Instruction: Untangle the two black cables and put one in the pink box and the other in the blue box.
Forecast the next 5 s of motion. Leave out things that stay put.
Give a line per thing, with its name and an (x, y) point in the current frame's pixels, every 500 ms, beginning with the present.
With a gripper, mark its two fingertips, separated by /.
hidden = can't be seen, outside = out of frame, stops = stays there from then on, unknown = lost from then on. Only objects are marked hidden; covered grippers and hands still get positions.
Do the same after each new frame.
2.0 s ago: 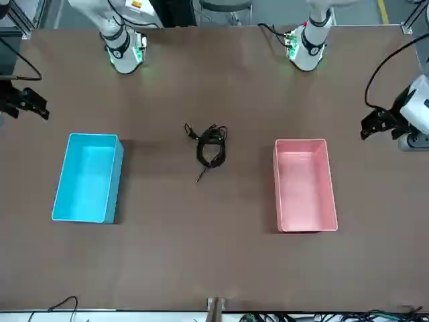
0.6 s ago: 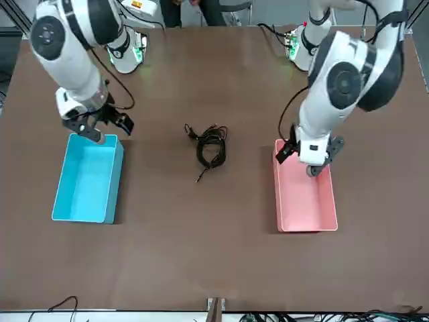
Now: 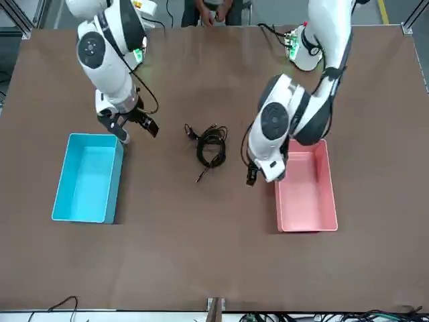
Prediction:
large coiled black cable: (211, 152) (211, 152) (211, 152) (211, 152) (211, 151) (209, 151) (203, 150) (196, 145) (191, 138) (190, 132) (190, 130)
small bundled black cable: (206, 133) (206, 133) (206, 133) (206, 133) (207, 135) (206, 137) (201, 135) (192, 130) (185, 123) (183, 117) (183, 116)
left gripper: (153, 137)/(158, 130) (162, 137)/(166, 130) (162, 137)/(166, 130) (162, 137)/(166, 131) (162, 138)/(166, 131) (160, 138)/(165, 132) (160, 140)/(165, 134) (164, 136)/(169, 132) (168, 133)/(174, 129) (170, 130)/(177, 127) (171, 130)/(178, 126)
right gripper: (247, 183)/(253, 186) (222, 180)/(229, 180) (214, 177)/(220, 177) (212, 176)/(218, 176) (211, 175)/(217, 175) (212, 177)/(218, 177) (213, 177)/(219, 176) (210, 172)/(216, 169) (208, 165)/(214, 162) (208, 160)/(215, 156) (209, 159)/(216, 155)

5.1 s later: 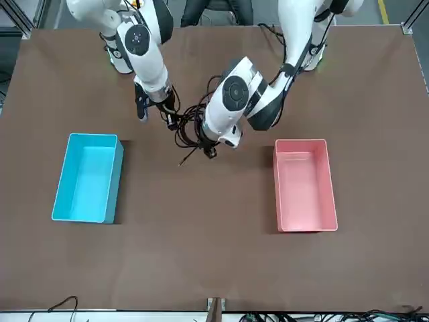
large coiled black cable: (190, 129) (193, 131) (206, 139) (239, 148) (277, 155) (311, 165) (298, 193) stops
small bundled black cable: (183, 115) (180, 116) (160, 115) (112, 119) (85, 139) (76, 165) (83, 176) (91, 195) (101, 191) stops
left gripper: (171, 130)/(178, 126) (168, 129)/(174, 127) (148, 132)/(154, 129) (105, 140)/(111, 135) (82, 158)/(87, 153) (78, 181)/(81, 175) (87, 191)/(90, 184) (90, 194)/(93, 186) (89, 192)/(91, 184) (66, 167)/(69, 157) (48, 141)/(51, 134)
right gripper: (209, 158)/(216, 155) (212, 160)/(219, 157) (223, 170)/(229, 167) (251, 183)/(257, 183) (287, 194)/(293, 196) (320, 206)/(327, 208) (315, 213)/(322, 215) (318, 214)/(329, 216) (342, 189)/(351, 198) (343, 149)/(347, 156) (338, 122)/(340, 130)

